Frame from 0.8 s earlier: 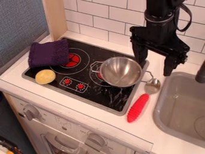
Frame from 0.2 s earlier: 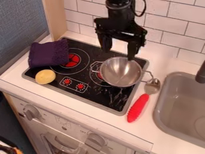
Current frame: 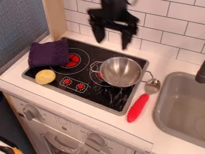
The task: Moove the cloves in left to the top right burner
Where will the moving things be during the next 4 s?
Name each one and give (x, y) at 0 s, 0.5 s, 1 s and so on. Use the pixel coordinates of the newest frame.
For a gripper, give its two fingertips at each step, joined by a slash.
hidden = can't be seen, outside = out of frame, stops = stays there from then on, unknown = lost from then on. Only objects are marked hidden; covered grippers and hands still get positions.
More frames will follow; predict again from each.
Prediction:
purple cloth: (49, 54) (49, 54) (49, 54) (49, 54) (49, 54) (57, 54) (86, 54) (107, 57) (111, 58)
steel two-handled pot: (121, 72) (121, 72) (121, 72) (121, 72) (121, 72) (121, 72) (121, 72) (130, 79) (131, 80)
black robot gripper: (99, 42)/(124, 49) (69, 31)/(92, 34) (52, 43)/(74, 43) (41, 51)/(61, 51) (41, 56)/(60, 56) (50, 57)/(70, 57) (79, 56)/(99, 58) (106, 58)/(126, 62) (110, 59)/(129, 62)

